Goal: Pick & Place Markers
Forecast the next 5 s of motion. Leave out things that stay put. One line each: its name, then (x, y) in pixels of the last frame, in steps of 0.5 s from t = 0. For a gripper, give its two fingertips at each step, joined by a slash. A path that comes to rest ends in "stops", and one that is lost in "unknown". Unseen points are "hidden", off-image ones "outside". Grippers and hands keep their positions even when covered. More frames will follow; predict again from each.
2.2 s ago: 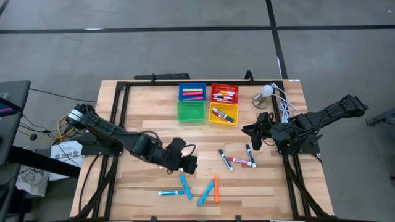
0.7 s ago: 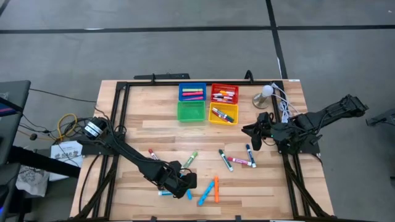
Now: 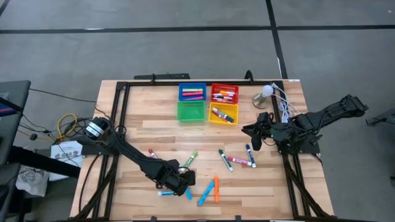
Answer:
blue highlighter: (186, 187) (186, 187) (186, 187) (185, 188) (185, 189) (186, 184) (189, 168) (196, 157) (199, 148) (189, 127) (185, 99)
robot's left gripper: (180, 184)/(186, 183) (182, 182)/(187, 181) (182, 185)/(188, 184) (182, 185)/(188, 185) (182, 184)/(185, 184) (185, 181)/(187, 181) (189, 173)/(191, 173) (199, 152)/(200, 153) (207, 147)/(206, 149) (191, 125)/(192, 126) (186, 94)/(187, 96)

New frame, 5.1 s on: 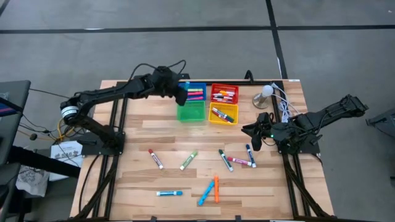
blue highlighter: (184, 93) (191, 83) (191, 88) (191, 90) (192, 93) (192, 94) stops
robot's left gripper: (186, 91)/(188, 92) (194, 78)/(195, 80) (194, 84)/(195, 86) (193, 89)/(194, 91) (193, 89)/(194, 92) (192, 85)/(194, 90) (200, 88)/(203, 95) (205, 121)/(207, 128) (197, 153)/(199, 159) (190, 161)/(192, 168) (179, 153)/(180, 159)
robot's right gripper: (241, 130)/(242, 128) (241, 130)/(242, 128) (241, 130)/(242, 128) (241, 130)/(242, 128) (241, 130)/(242, 128) (241, 130)/(242, 128) (241, 130)/(242, 128) (241, 130)/(242, 128) (241, 130)/(242, 128) (238, 144)/(238, 141) (234, 175)/(233, 172)

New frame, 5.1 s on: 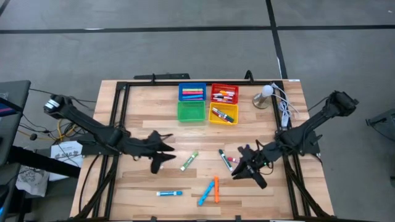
robot's left gripper: (175, 150)/(176, 157) (163, 152)/(162, 158) (161, 156)/(159, 163) stops
robot's right gripper: (234, 178)/(232, 175) (220, 190)/(220, 187) (211, 195)/(212, 193) (213, 200)/(215, 199) (216, 202)/(218, 201) (214, 200)/(221, 197) (214, 194)/(223, 192) (213, 194)/(221, 192) (215, 194)/(223, 191) (215, 190)/(223, 189) (219, 187)/(227, 187)

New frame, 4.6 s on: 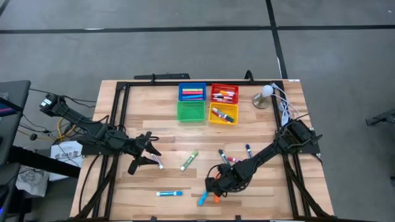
orange highlighter: (217, 189) (220, 189) (223, 189) (223, 188) (222, 185) (208, 169) (197, 127) (196, 109) (194, 91) stops
robot's left gripper: (162, 156)/(159, 164) (162, 156)/(159, 163) (162, 156)/(159, 163) (162, 156)/(159, 163) (162, 156)/(159, 163) (162, 156)/(159, 163) (163, 153)/(160, 160) (164, 144)/(163, 151) (165, 138)/(165, 145) (166, 134)/(166, 141) (166, 131)/(167, 138)
robot's right gripper: (217, 189)/(225, 188) (221, 187)/(227, 187) (219, 185)/(224, 185) (222, 184)/(223, 184) (221, 186)/(223, 186) (206, 169)/(207, 168) (197, 130)/(198, 128) (197, 91)/(198, 90) (190, 85)/(190, 83) (193, 89)/(194, 87) (194, 89)/(194, 87)

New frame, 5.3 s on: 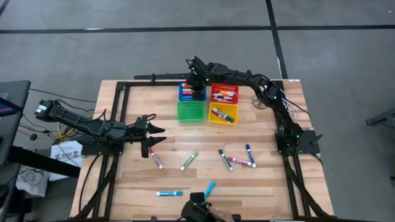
robot's left gripper: (166, 131)/(167, 138) (166, 131)/(167, 138) (166, 131)/(167, 138) (166, 131)/(167, 138) (166, 132)/(166, 139) (166, 140)/(165, 148) (166, 141)/(165, 148) (167, 139)/(164, 145) (182, 160)/(178, 167) (201, 178)/(199, 185) (208, 180)/(208, 185)
robot's right gripper: (191, 89)/(191, 87) (191, 93)/(191, 92) (192, 95)/(192, 91) (184, 93)/(185, 89) (198, 113)/(198, 110) (205, 129)/(205, 125) (213, 143)/(213, 139) (221, 138)/(222, 134) (233, 134)/(234, 130) (239, 138)/(239, 134) (246, 149)/(246, 145)

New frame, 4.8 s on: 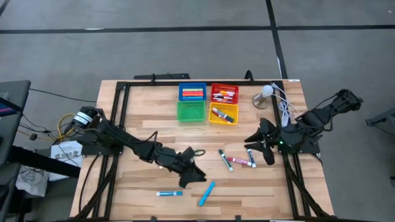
robot's left gripper: (206, 177)/(206, 182) (214, 184)/(217, 190) (220, 188)/(224, 192) (211, 190)/(216, 195) (209, 193)/(214, 198) (208, 195)/(213, 200) (206, 194)/(212, 198) (207, 191)/(212, 194) (202, 191)/(207, 194) (199, 188)/(205, 192) (196, 187)/(202, 190)
robot's right gripper: (244, 146)/(244, 141) (248, 150)/(247, 145) (256, 150)/(255, 145) (267, 147)/(265, 142) (262, 143)/(261, 138) (256, 153)/(254, 149) (256, 149)/(254, 145) stops

